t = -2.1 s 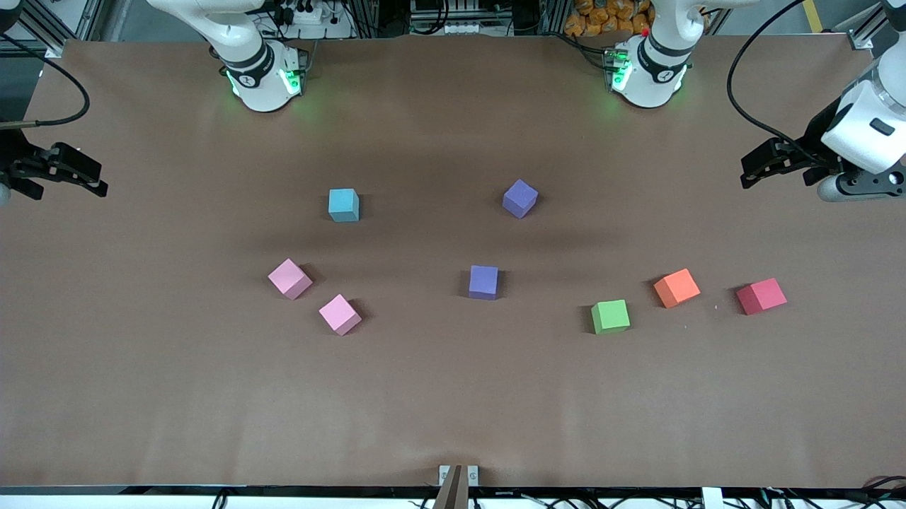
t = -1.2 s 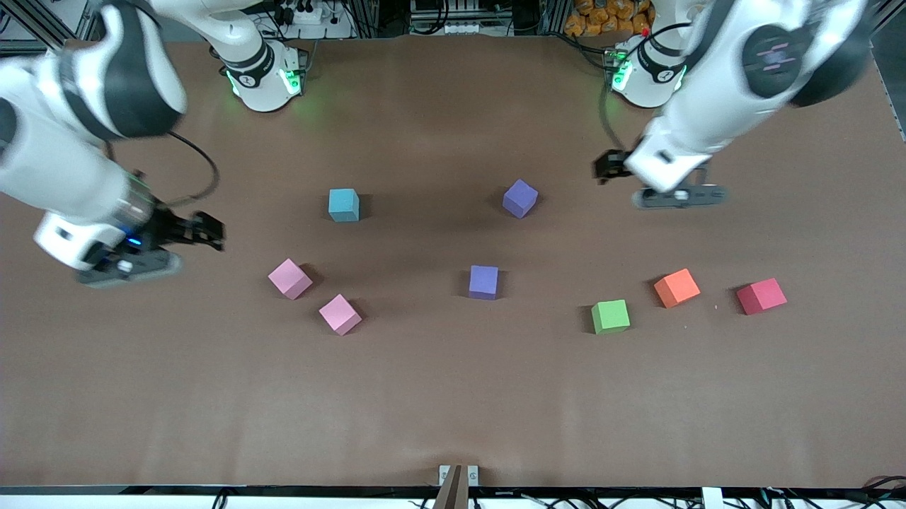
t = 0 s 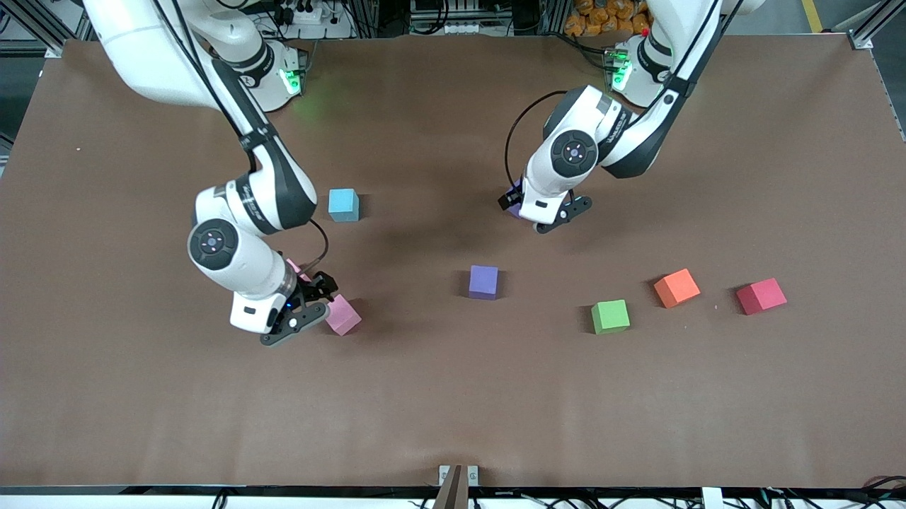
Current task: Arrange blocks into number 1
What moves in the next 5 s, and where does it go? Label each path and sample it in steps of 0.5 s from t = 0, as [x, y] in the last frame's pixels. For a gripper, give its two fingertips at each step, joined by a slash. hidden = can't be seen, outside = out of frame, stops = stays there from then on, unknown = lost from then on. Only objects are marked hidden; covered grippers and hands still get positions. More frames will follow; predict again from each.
purple block: [520, 198] [520, 198] [520, 198] [520, 198] hidden hidden hidden hidden hidden [466, 170] [466, 170]
pink block: [340, 314] [340, 314] [340, 314] [340, 314] [340, 314] [336, 317] [337, 315] [346, 292] [347, 267] hidden [456, 208]
robot's left gripper: [510, 203]/[542, 184] [507, 213]/[533, 188] [509, 210]/[534, 186] [511, 208]/[528, 191] [498, 203]/[517, 193] [478, 185]/[497, 180] [460, 173]/[479, 170] [455, 171]/[477, 168] [453, 197]/[489, 187] [520, 267]/[559, 257] [531, 308]/[572, 310]
robot's right gripper: [292, 320]/[329, 299] [304, 325]/[340, 303] [315, 325]/[349, 303] [318, 325]/[351, 303] [322, 325]/[355, 304] [322, 329]/[353, 309] [319, 327]/[341, 318] [334, 294]/[359, 292] [343, 251]/[367, 252] [393, 222]/[416, 221] [446, 208]/[468, 205]

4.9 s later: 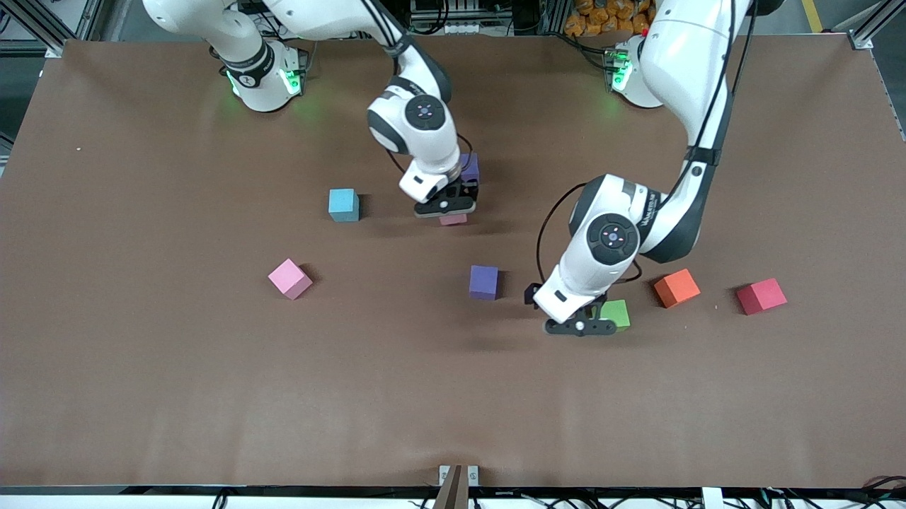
pink block: [453, 211] [469, 197] [466, 191] [466, 191] [466, 189] [466, 189] [466, 189] hidden hidden hidden hidden
robot's left gripper: [537, 305]/[578, 306] [496, 298]/[536, 306] [480, 294]/[518, 303] [468, 291]/[506, 296] [462, 286]/[499, 290] [466, 287]/[492, 287] [458, 252]/[481, 249] [470, 220]/[492, 218] [466, 220]/[488, 219] [459, 220]/[481, 220] [456, 217]/[477, 217]
robot's right gripper: [440, 210]/[463, 208] [459, 197]/[481, 194] [454, 192]/[476, 190] [441, 191]/[477, 187] [379, 194]/[416, 194] [325, 216]/[362, 217] [318, 213]/[355, 212] [320, 214]/[356, 211] [332, 218]/[354, 216] [334, 219]/[355, 218] [361, 201]/[382, 198]

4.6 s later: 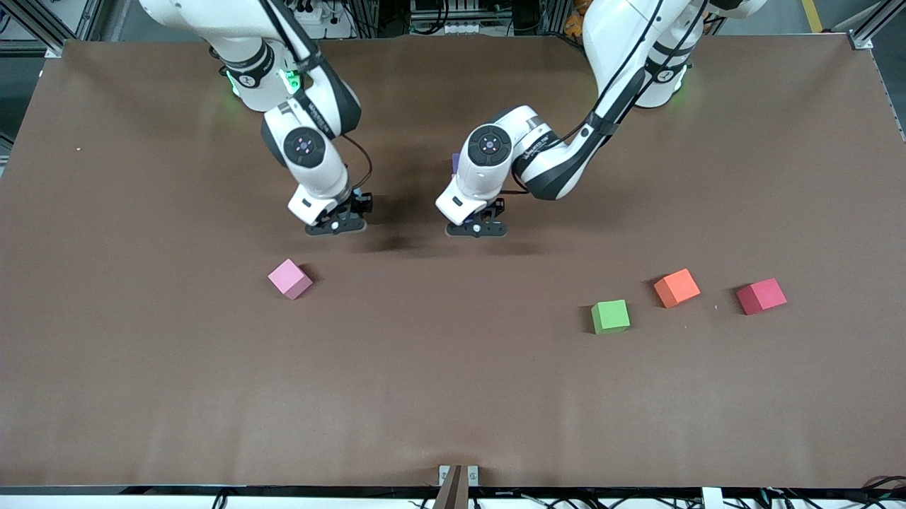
light blue block: [350, 204] hidden hidden hidden [430, 124] [451, 135] [464, 140] hidden [456, 156] stops
green block: [610, 317] [610, 317] [610, 317] [610, 317] [610, 317] [610, 317] [610, 317] [610, 317] [598, 316] [549, 302] [509, 286]
robot's left gripper: [457, 219]/[478, 219] [456, 217]/[477, 217] [455, 218]/[475, 219] [454, 220]/[478, 222] [493, 275]/[532, 270] [561, 313]/[600, 306] [587, 320]/[626, 316] [594, 319]/[632, 313] [593, 316]/[620, 312] [536, 299]/[560, 298] [490, 277]/[512, 278]
robot's right gripper: [338, 218]/[359, 215] [368, 196]/[388, 193] [389, 169]/[409, 166] [401, 141]/[420, 139] [419, 132]/[438, 129] [446, 141]/[464, 139] [457, 154]/[475, 152] [452, 160]/[470, 158] [447, 165]/[469, 162] [439, 165]/[473, 163] [402, 158]/[439, 156]

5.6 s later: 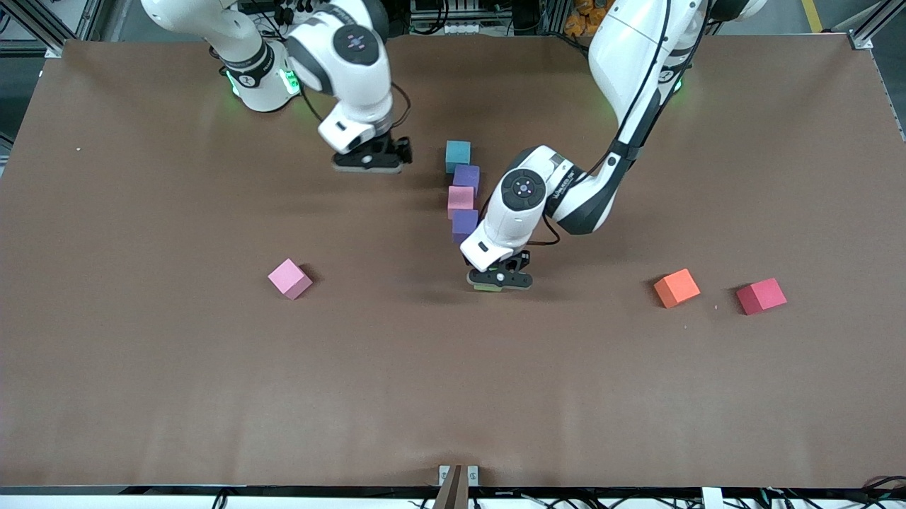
green block: [487, 276] [480, 271] [472, 267] [466, 263] hidden hidden hidden hidden [470, 255] stops
robot's left gripper: [479, 269]/[501, 271] [470, 269]/[493, 272] [463, 263]/[485, 265] [457, 258]/[479, 259] [455, 254]/[477, 256] [454, 251]/[475, 253] [452, 248]/[473, 250] [457, 249]/[493, 251] [499, 264]/[543, 260] [599, 286]/[645, 272] [745, 263]/[797, 255]
robot's right gripper: [357, 169]/[396, 170] [299, 201]/[344, 204] [204, 241]/[257, 238] [152, 246]/[210, 244] [123, 243]/[182, 244] [114, 237]/[173, 238] [80, 233]/[139, 232] [60, 216]/[120, 213] stops

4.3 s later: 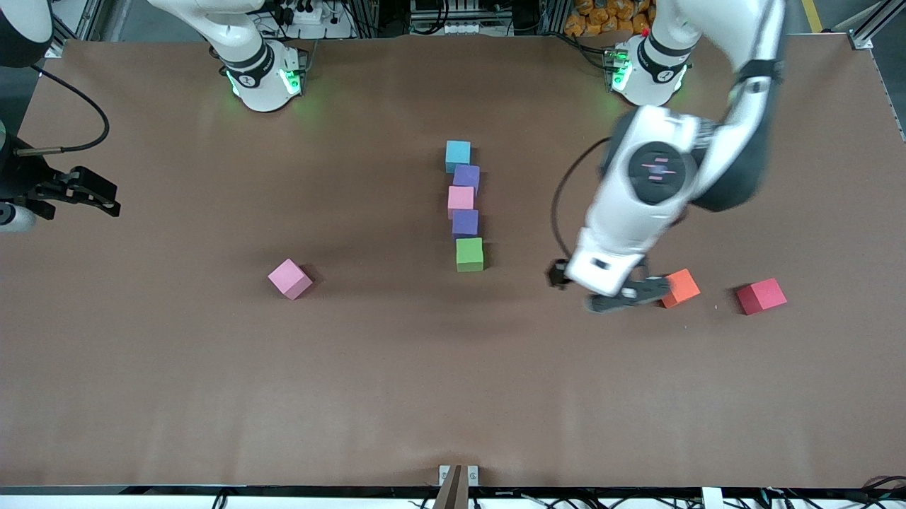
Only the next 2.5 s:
robot's left gripper: [561, 286]/[607, 274] [690, 271]/[741, 261] [809, 240]/[868, 228] [825, 196]/[881, 183] [775, 181]/[830, 169] [750, 182]/[807, 173]

